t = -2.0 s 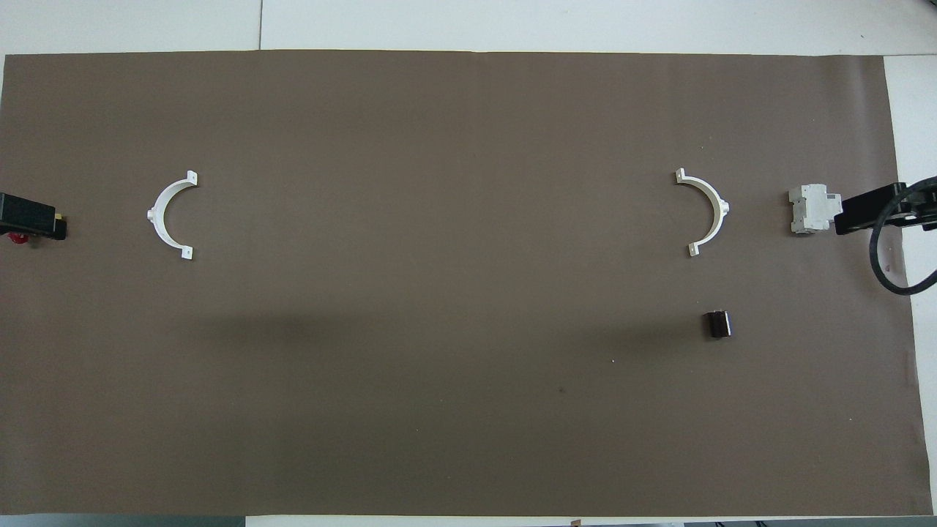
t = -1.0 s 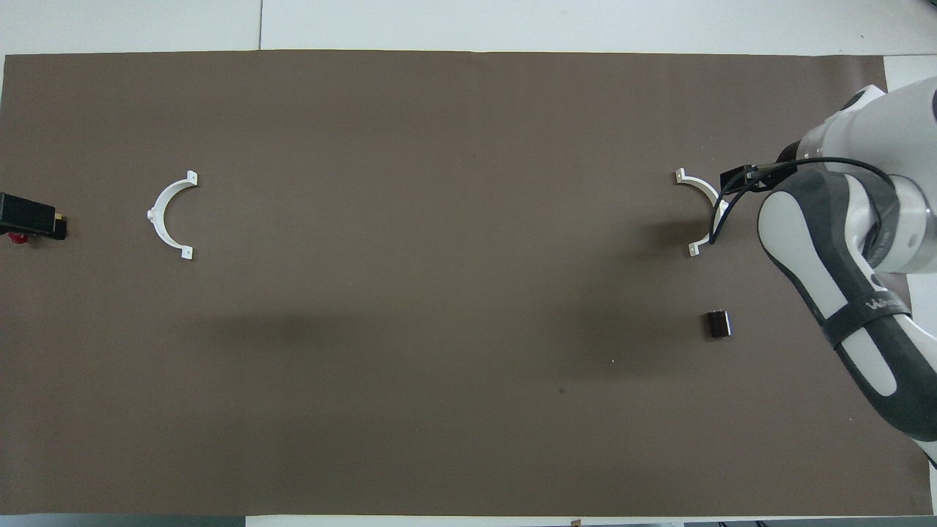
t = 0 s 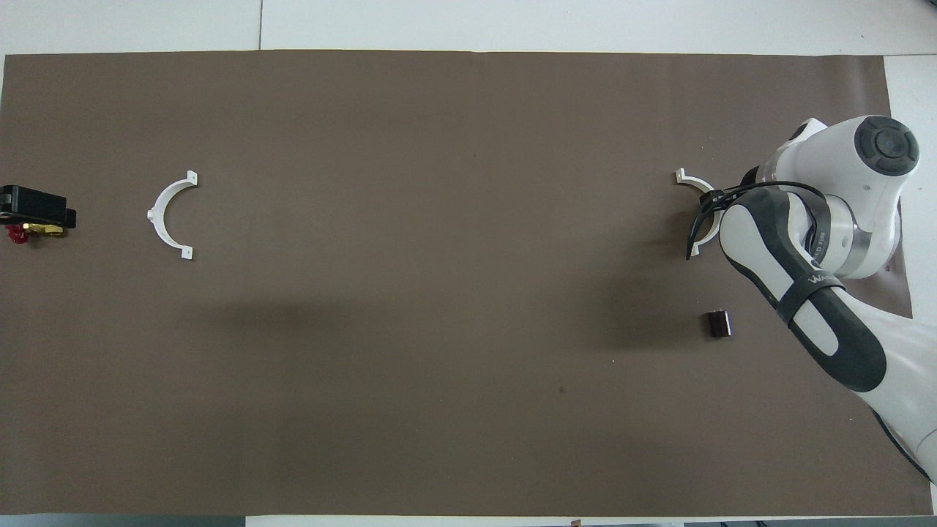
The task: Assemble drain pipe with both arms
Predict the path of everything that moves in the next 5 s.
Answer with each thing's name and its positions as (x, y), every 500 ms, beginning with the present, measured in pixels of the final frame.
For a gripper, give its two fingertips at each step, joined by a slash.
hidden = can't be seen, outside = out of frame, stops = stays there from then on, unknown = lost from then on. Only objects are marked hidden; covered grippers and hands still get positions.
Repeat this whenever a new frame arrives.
white half-ring pipe clamp: (173, 215) (173, 215) (173, 215) (173, 215) (173, 215) (175, 211) (199, 194) (299, 193) (392, 207) (436, 217) (453, 226)
white half-ring pipe clamp: (704, 212) (696, 207) (561, 198) (506, 226) (505, 236) stops
robot's left gripper: (66, 217)/outside (129, 208)/(66, 210) (171, 209)/(117, 210) (180, 215)/(129, 217) (167, 215)/(137, 217) (155, 209)/(144, 209) (174, 191)/(161, 190) (286, 194)/(273, 195) (383, 212)/(371, 214) (424, 217)/(412, 218) (442, 228)/(431, 230)
robot's right gripper: (740, 203)/(706, 208) (719, 204)/(709, 205) (588, 192)/(576, 193) (529, 224)/(518, 226) (532, 230)/(512, 233) (631, 182)/(571, 182) (862, 225)/(781, 218) (870, 231)/(790, 226) (877, 228)/(798, 225) (897, 225)/(818, 220) (896, 225)/(816, 220)

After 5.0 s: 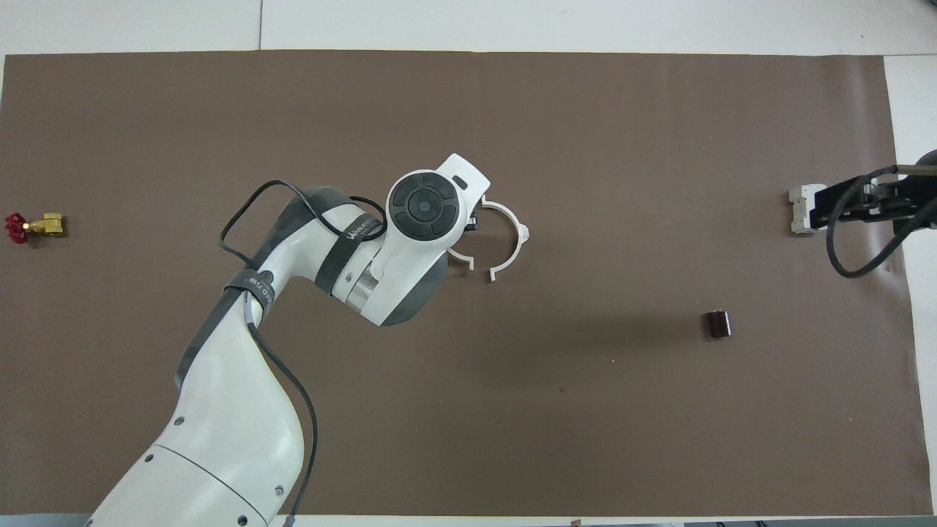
robot's left gripper: (440, 226)/(429, 227) (448, 237)/(438, 238) (448, 237)/(437, 239) (452, 239)/(441, 241) (454, 242)/(443, 244) (455, 244)/(445, 246) (455, 240)/(444, 243) (455, 240)/(444, 243) (468, 238)/(431, 246) (442, 220)/(392, 231) (313, 227)/(255, 232)

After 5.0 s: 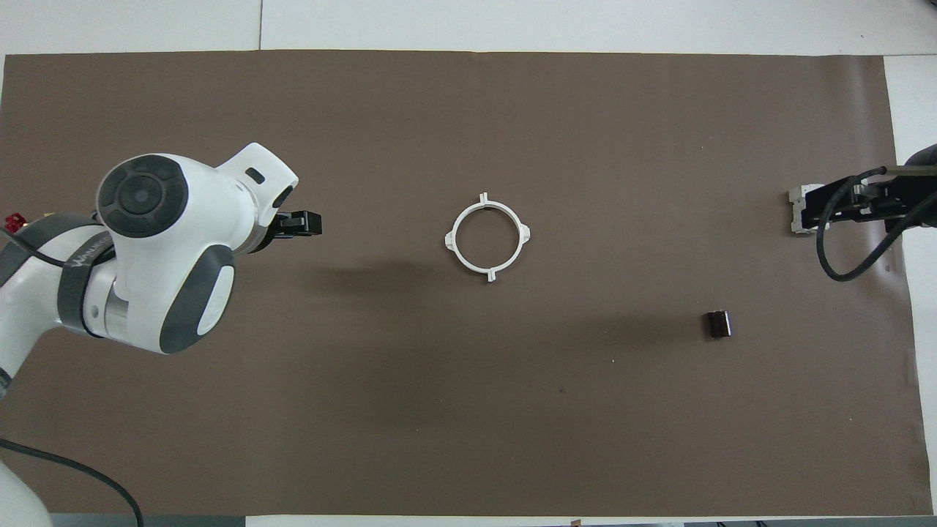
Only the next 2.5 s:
robot's left gripper: (308, 227)/(250, 232) (200, 217)/(134, 218) (93, 215)/(19, 214) (41, 216)/outside (52, 226)/outside (51, 223)/outside

